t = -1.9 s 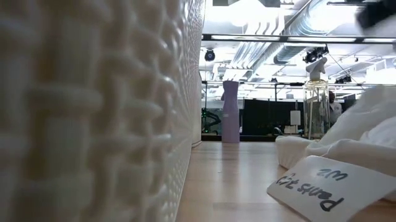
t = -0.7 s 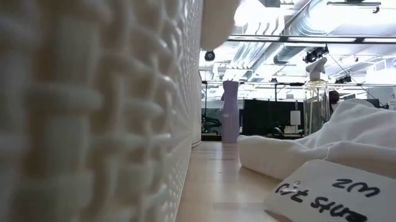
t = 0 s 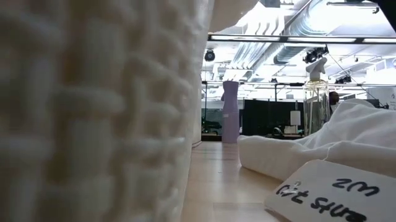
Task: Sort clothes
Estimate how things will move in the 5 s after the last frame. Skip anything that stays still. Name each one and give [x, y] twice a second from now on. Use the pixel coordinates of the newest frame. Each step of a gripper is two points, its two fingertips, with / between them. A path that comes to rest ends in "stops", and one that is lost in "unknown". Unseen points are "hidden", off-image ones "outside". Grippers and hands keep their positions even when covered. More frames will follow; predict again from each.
white woven basket: [100, 108] [137, 110] stops

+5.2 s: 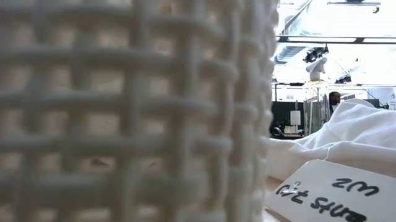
black gripper: outside outside outside [345, 99]/[354, 99] [368, 129]/[384, 129] outside outside outside outside outside outside

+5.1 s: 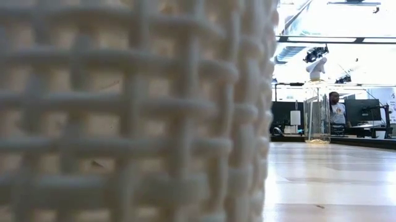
white woven basket: [135, 110] [164, 110] [192, 111] [198, 111] stops

